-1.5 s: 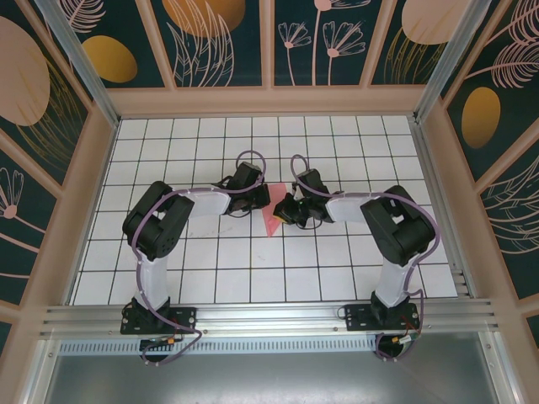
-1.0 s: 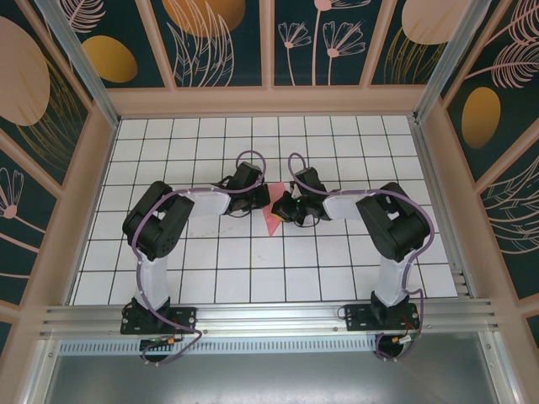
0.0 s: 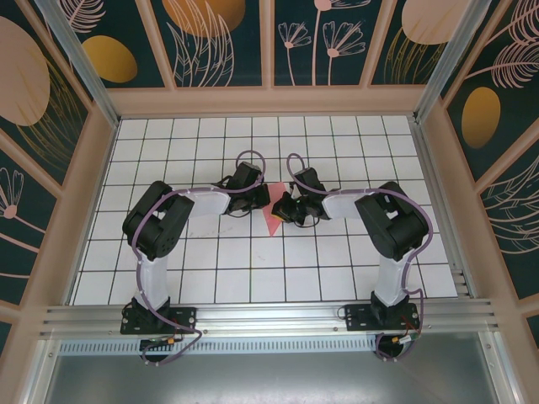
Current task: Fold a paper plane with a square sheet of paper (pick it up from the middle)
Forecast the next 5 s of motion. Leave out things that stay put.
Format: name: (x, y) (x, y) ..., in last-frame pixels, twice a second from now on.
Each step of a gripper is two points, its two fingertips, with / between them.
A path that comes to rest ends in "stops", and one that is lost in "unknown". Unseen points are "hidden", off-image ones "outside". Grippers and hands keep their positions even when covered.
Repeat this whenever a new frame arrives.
robot's left gripper: (266, 199)/(267, 199) (266, 199)/(267, 199) (253, 192)/(258, 190) (255, 198)/(258, 197) (265, 205)/(265, 205) (268, 209)/(269, 209) stops
robot's right gripper: (272, 214)/(273, 214) (272, 214)/(273, 215) (268, 211)/(273, 215) (268, 211)/(273, 215) (273, 215)/(273, 215) (273, 215)/(273, 215) (273, 215)/(274, 215) (274, 212)/(274, 212) (273, 226)/(274, 226) (274, 230)/(274, 230) (273, 232)/(273, 232)

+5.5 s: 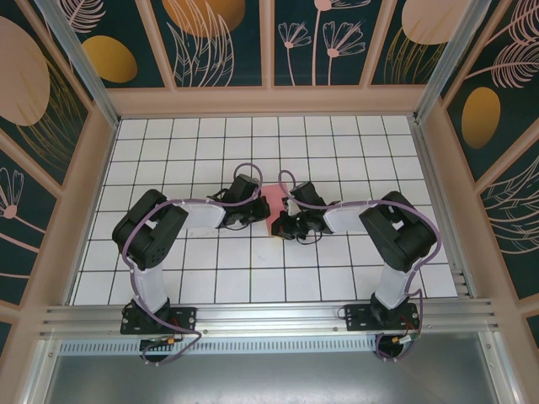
robot's left gripper: (267, 212)/(267, 212) (267, 212)/(267, 212) (266, 212)/(267, 212) (266, 212)/(266, 212) (265, 211)/(265, 211) (266, 211)/(267, 211) (275, 219)/(275, 219) (273, 225)/(274, 225) stops
robot's right gripper: (271, 234)/(272, 234) (269, 236)/(270, 236) (276, 221)/(276, 221) (278, 215)/(278, 215) (279, 218)/(279, 218) (278, 218)/(279, 218) (278, 218)/(279, 218) (278, 217)/(279, 217) (276, 213)/(276, 213) (276, 214)/(276, 214) (286, 194)/(286, 194)

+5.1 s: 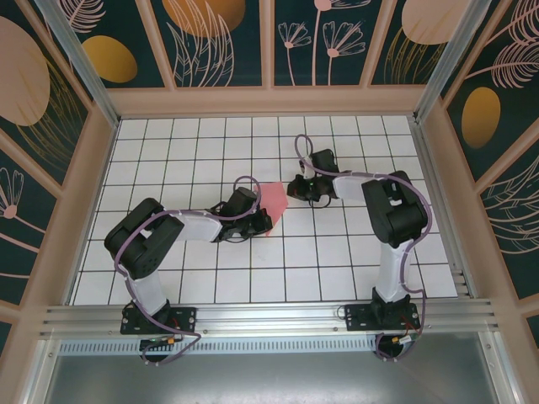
robot's left gripper: (270, 225)/(270, 225) (269, 225)/(270, 225) (269, 222)/(270, 222) (274, 220)/(274, 220) (274, 226)/(274, 226) (273, 237)/(274, 237) (273, 220)/(274, 220) (269, 219)/(270, 219) (265, 220)/(266, 220) stops
robot's right gripper: (288, 193)/(288, 193) (278, 207)/(278, 207) (278, 210)/(279, 210) (278, 210)/(279, 210) (278, 210)/(279, 210) (278, 210)/(279, 210) (282, 213)/(283, 214) (291, 202)/(298, 207) (287, 207)/(294, 211) (284, 207)/(291, 212) (281, 208)/(285, 211)

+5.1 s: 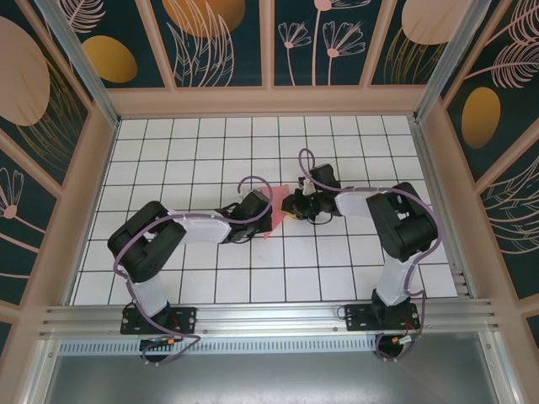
pink folded paper: (275, 207) (285, 191) (288, 194) (289, 198) (290, 204) (291, 210) stops
robot's left gripper: (265, 220)/(266, 220) (261, 206)/(273, 205) (264, 204)/(279, 209) (273, 205)/(283, 212) (273, 209)/(281, 216) (277, 214)/(278, 214) (280, 218)/(281, 218) (285, 221)/(285, 221) (286, 223)/(286, 223) (283, 226)/(289, 227) (278, 216)/(285, 217)
robot's right gripper: (281, 209)/(283, 211) (288, 194)/(288, 195) (291, 194)/(291, 194) (289, 199)/(289, 199) (287, 202)/(287, 202) (285, 201)/(288, 205) (295, 198)/(303, 205) (294, 206)/(302, 212) (293, 212)/(301, 218) stops

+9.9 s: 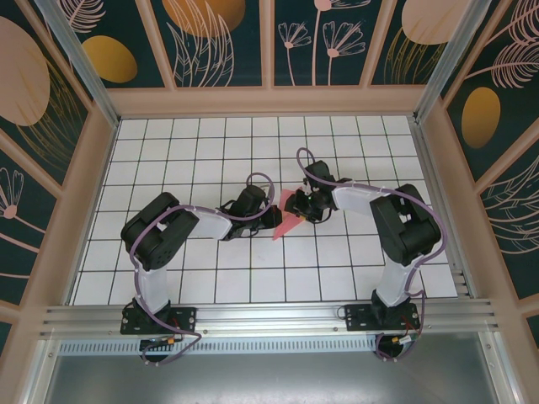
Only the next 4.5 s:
robot's right gripper: (288, 211)/(298, 215) (293, 196)/(295, 197) (290, 210)/(290, 211) (292, 209)/(292, 209) (289, 210)/(290, 210) (288, 211)/(288, 211) (288, 210)/(289, 210) (289, 205)/(290, 205) (285, 212)/(286, 212) (293, 197)/(294, 197)

